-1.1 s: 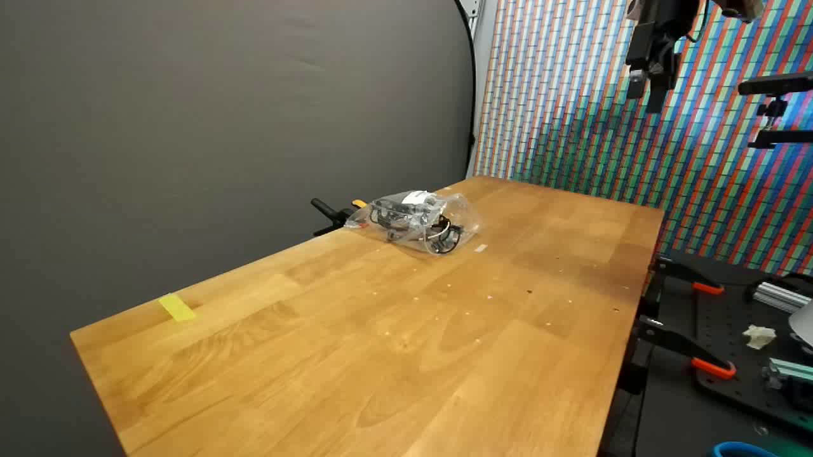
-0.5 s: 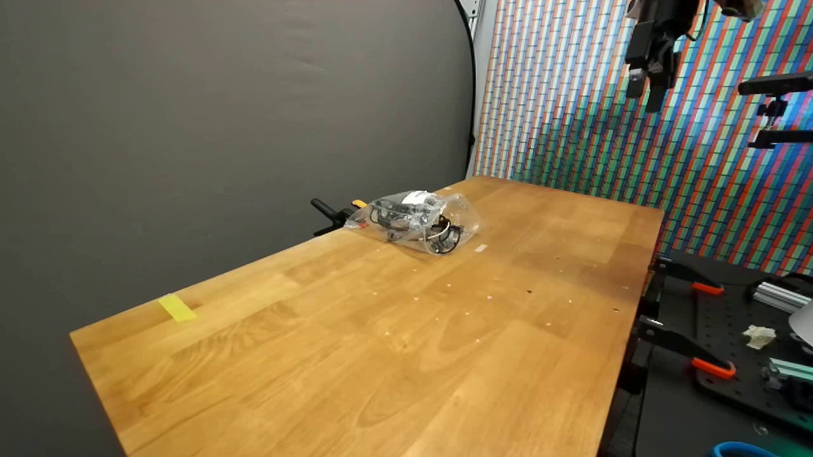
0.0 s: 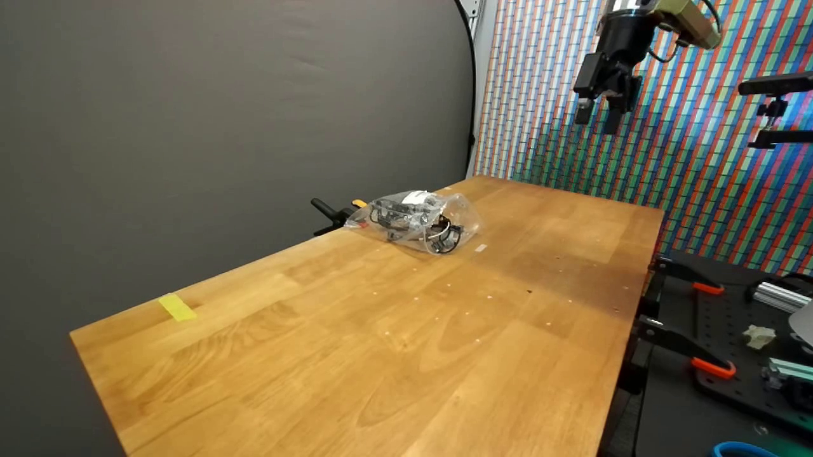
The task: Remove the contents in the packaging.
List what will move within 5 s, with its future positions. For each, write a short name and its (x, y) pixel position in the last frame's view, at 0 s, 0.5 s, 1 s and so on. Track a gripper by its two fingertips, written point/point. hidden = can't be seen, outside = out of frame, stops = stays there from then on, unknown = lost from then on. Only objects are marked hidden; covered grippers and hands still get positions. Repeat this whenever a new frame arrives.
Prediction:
black and grey wiring harness: (415, 225) (415, 225) (415, 225) (415, 225) (415, 225) (415, 225) (415, 225) (415, 225) (418, 227) (445, 228) (509, 218)
clear plastic bag with label: (415, 221) (415, 221) (415, 221) (415, 221) (415, 221) (414, 221) (413, 222) (412, 222) (414, 224) (422, 227) (431, 230)
gripper: (609, 134)/(584, 126) (562, 165)/(532, 158) (516, 193)/(484, 187) (487, 214)/(456, 211) (483, 226)/(454, 227) (470, 225)/(441, 223) (466, 227)/(436, 223) (450, 228)/(434, 226) (447, 231)/(444, 231) (473, 224)/(470, 223) (541, 187)/(539, 187)

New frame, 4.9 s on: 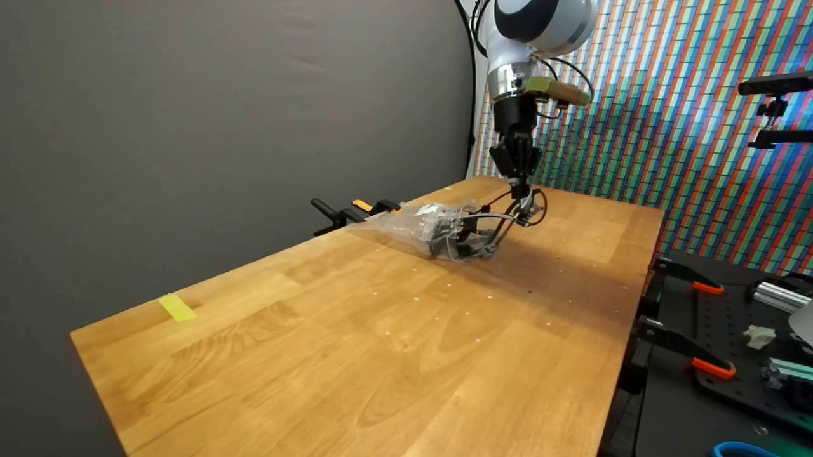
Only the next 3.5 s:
black and grey wiring harness: (485, 228) (572, 188) (596, 153) (586, 154) (477, 193) (445, 240) (457, 244) (462, 245)
gripper: (522, 199)/(520, 199) (595, 146)/(594, 146) (616, 96)/(616, 95) (591, 67)/(591, 64) (500, 104)/(499, 101) (485, 183)/(484, 183) (501, 190)/(500, 191) (524, 179)/(519, 183)

